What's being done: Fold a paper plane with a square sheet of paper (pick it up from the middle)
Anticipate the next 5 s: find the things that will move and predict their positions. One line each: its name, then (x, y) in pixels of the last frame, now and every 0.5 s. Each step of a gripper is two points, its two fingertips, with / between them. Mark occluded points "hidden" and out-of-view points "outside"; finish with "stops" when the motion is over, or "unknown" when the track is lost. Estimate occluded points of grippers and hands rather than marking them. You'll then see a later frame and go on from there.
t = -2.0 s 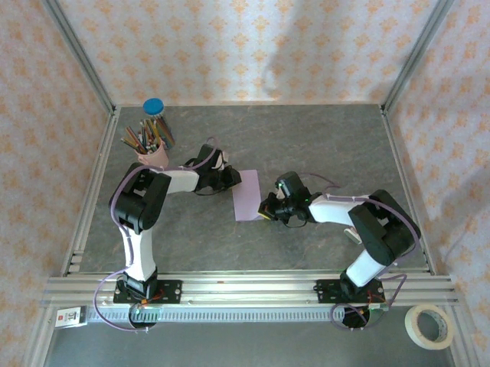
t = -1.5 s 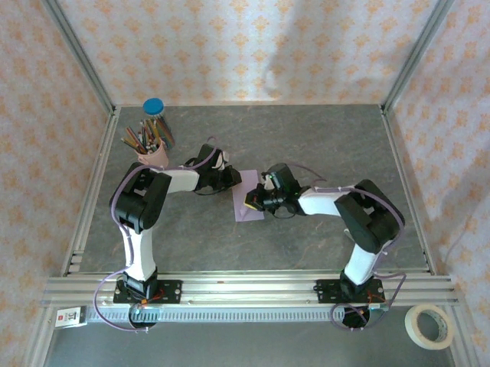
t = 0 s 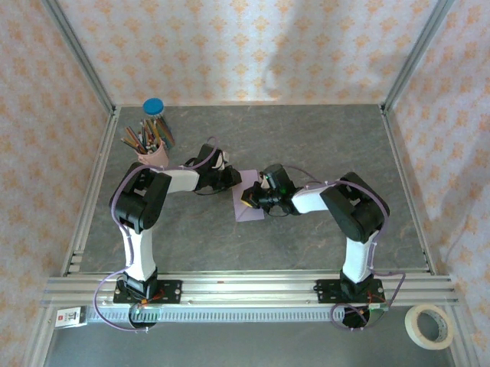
robot's left gripper: (238, 182)/(241, 181) (238, 182)/(241, 181) (238, 182)/(241, 181) (238, 182)/(241, 181) (237, 181)/(240, 180) (220, 168)/(225, 165) (225, 178)/(225, 178) (239, 195)/(239, 195) stops

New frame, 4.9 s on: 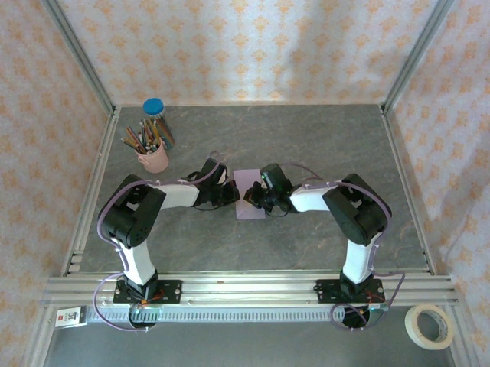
robot's left gripper: (238, 198)/(238, 198) (237, 198)/(237, 198) (238, 197)/(238, 197) (238, 196)/(239, 196) (239, 196)/(239, 196) (242, 194)/(242, 194) (242, 194)/(242, 194) (240, 193)/(241, 193) (246, 205)/(246, 205) stops
robot's right gripper: (245, 199)/(245, 199) (248, 200)/(248, 200) (265, 191)/(265, 191) (249, 190)/(249, 190) (266, 190)/(266, 190) (252, 192)/(252, 192) (251, 198)/(251, 198) stops

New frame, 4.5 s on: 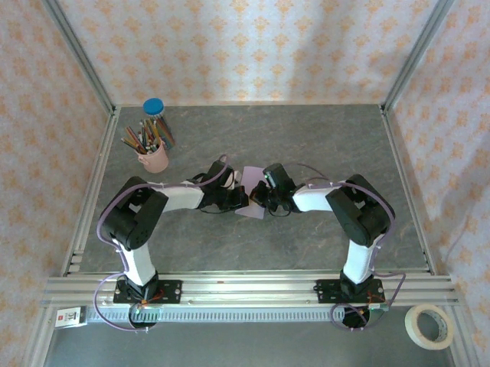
robot's left gripper: (249, 204)/(249, 204) (248, 206)/(248, 206) (244, 208)/(244, 208) (232, 213)/(232, 213) (238, 205)/(238, 205) (238, 207)/(239, 207) (239, 207)/(239, 207) (241, 192)/(246, 190) (242, 191)/(247, 188) (238, 194)/(243, 191) (238, 194)/(243, 191)
robot's right gripper: (252, 198)/(252, 198) (252, 199)/(252, 199) (253, 199)/(253, 199) (252, 198)/(252, 198) (251, 198)/(251, 198) (251, 197)/(251, 197) (268, 186)/(270, 188) (265, 187)/(272, 192) (261, 191)/(267, 197) (262, 190)/(268, 196) (258, 193)/(262, 198)

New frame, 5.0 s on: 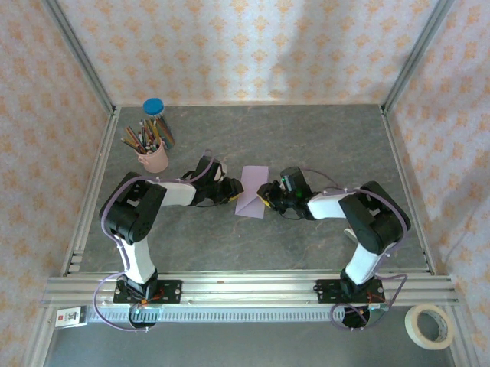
purple folded paper: (253, 192) (253, 191) (253, 190) (254, 185) (244, 162) (241, 160) (239, 159) (241, 160) (241, 161) (234, 155) (222, 156)
robot's left gripper: (238, 194)/(243, 191) (238, 194)/(243, 191) (238, 194)/(245, 189) (218, 172)/(229, 162) (215, 161)/(225, 151) (232, 170)/(237, 161) (234, 164)/(237, 159) (234, 164)/(235, 161) (234, 164)/(235, 163) (229, 161)/(229, 160) (214, 152)/(215, 152)
robot's right gripper: (258, 193)/(262, 198) (254, 190)/(256, 193) (252, 192)/(253, 193) (254, 183)/(254, 183) (247, 164)/(247, 164) (242, 162)/(242, 162) (243, 163)/(243, 163) (244, 162)/(244, 162) (245, 162)/(246, 163) (256, 156)/(263, 162) (268, 155)/(281, 164)

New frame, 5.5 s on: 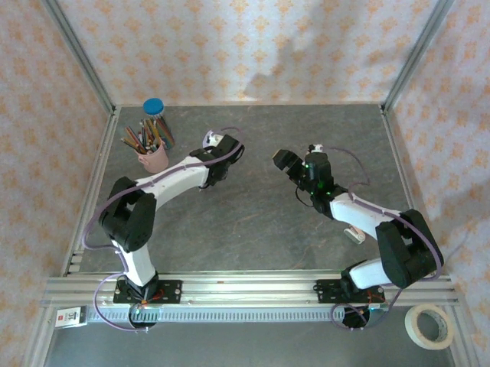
purple folded paper: (210, 159) (214, 167) (219, 174) (224, 180) (230, 182) (236, 184) (242, 188) stops
robot's left gripper: (206, 163)/(207, 163) (218, 175)/(224, 176) (215, 168)/(232, 168) (189, 162)/(214, 156) (186, 163)/(210, 155) (185, 163)/(208, 154) (201, 175)/(220, 166) (210, 187)/(224, 180) (218, 202)/(227, 198) (222, 208)/(229, 205) (226, 206)/(231, 203)
robot's right gripper: (277, 155)/(291, 166) (286, 159)/(298, 171) (279, 167)/(288, 175) (230, 179)/(235, 181) (224, 189)/(228, 189) (243, 197)/(247, 197) (243, 185)/(247, 187) (246, 191)/(249, 192) stops

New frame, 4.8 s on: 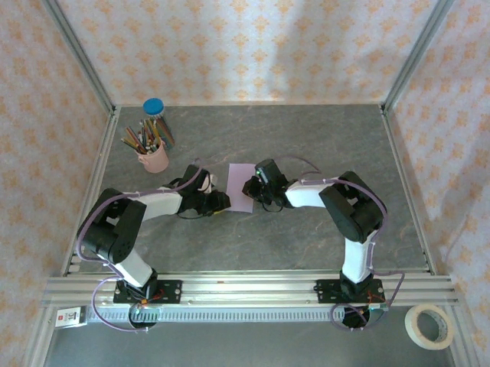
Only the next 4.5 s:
robot's left gripper: (224, 208)/(230, 206) (227, 200)/(231, 197) (230, 193)/(233, 190) (230, 193)/(232, 191) (231, 192)/(231, 192) (230, 191)/(230, 191) (238, 190)/(238, 190) stops
robot's right gripper: (245, 190)/(249, 192) (245, 190)/(248, 192) (245, 190)/(248, 192) (245, 190)/(248, 192) (241, 187)/(249, 190) (244, 177)/(265, 177) (245, 185)/(264, 175) (237, 206)/(245, 195) (239, 210)/(247, 199) (240, 203)/(246, 196)

